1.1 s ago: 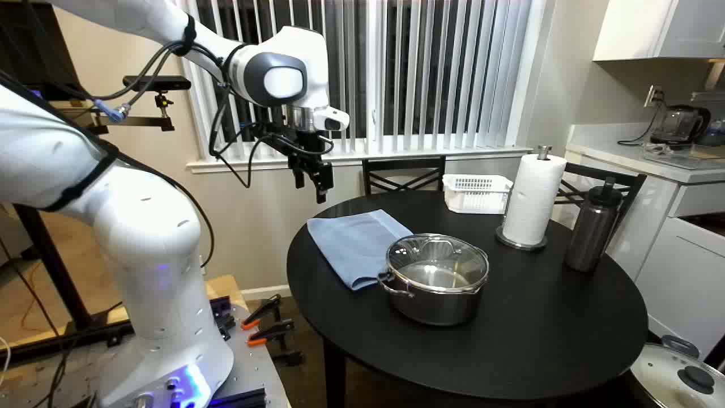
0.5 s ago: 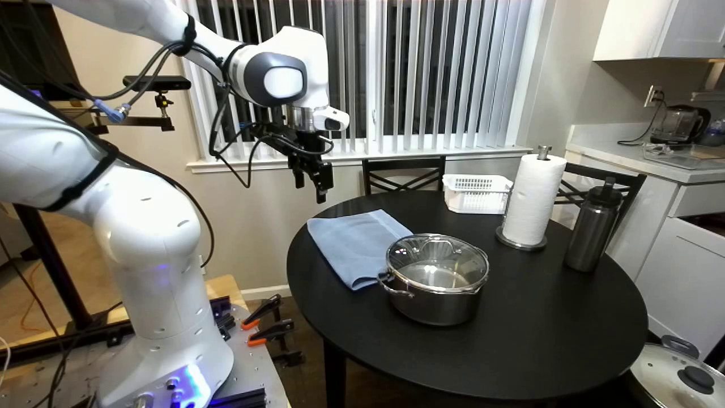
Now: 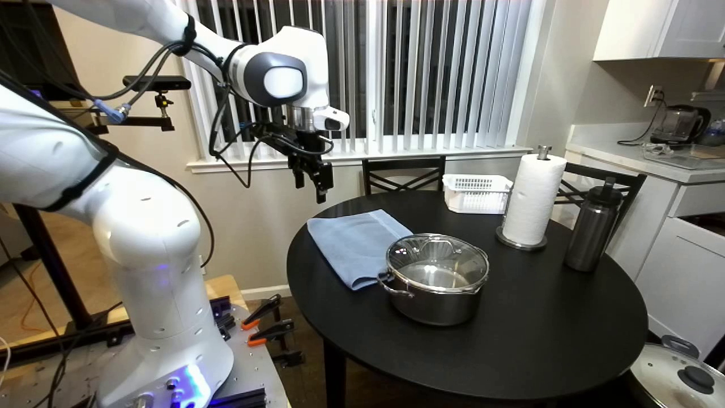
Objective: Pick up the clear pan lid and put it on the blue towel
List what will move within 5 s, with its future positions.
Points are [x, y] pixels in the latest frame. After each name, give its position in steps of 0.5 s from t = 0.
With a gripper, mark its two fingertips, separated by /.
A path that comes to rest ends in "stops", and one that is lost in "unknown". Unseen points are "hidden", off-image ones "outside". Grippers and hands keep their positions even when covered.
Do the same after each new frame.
clear glass pan lid: [437, 262] [437, 262] [437, 262] [437, 262] [437, 262] [437, 262] [437, 262] [439, 263] [435, 250] [427, 225] [419, 199]
gripper: [321, 202]/[302, 188] [326, 203]/[308, 189] [392, 222]/[377, 204] [420, 230]/[407, 213] [427, 242]/[417, 224] [430, 247]/[425, 229] [428, 252]/[427, 238] [430, 251]/[430, 245] [431, 248]/[431, 245] [431, 208]/[430, 206] [419, 182]/[417, 180]

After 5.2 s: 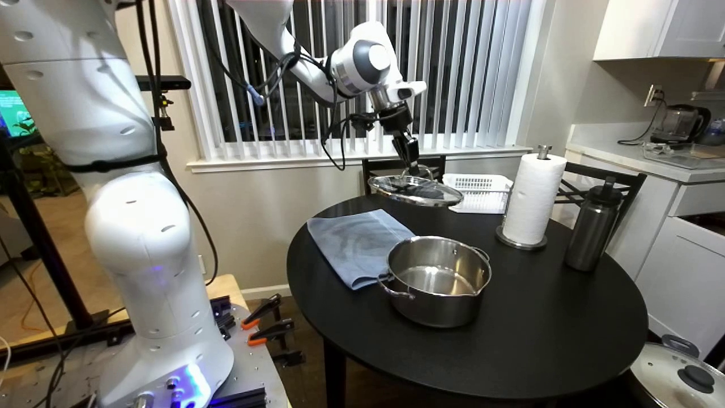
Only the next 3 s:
clear glass pan lid: [416, 189] [401, 187] [397, 203] [383, 220] [365, 232] [368, 238] [368, 238]
gripper: [417, 174]/[414, 174] [399, 174]/[396, 173] [403, 189]/[401, 188] [374, 214]/[371, 213] [365, 220]/[363, 219] [372, 222]/[365, 219] [372, 222]/[365, 219]

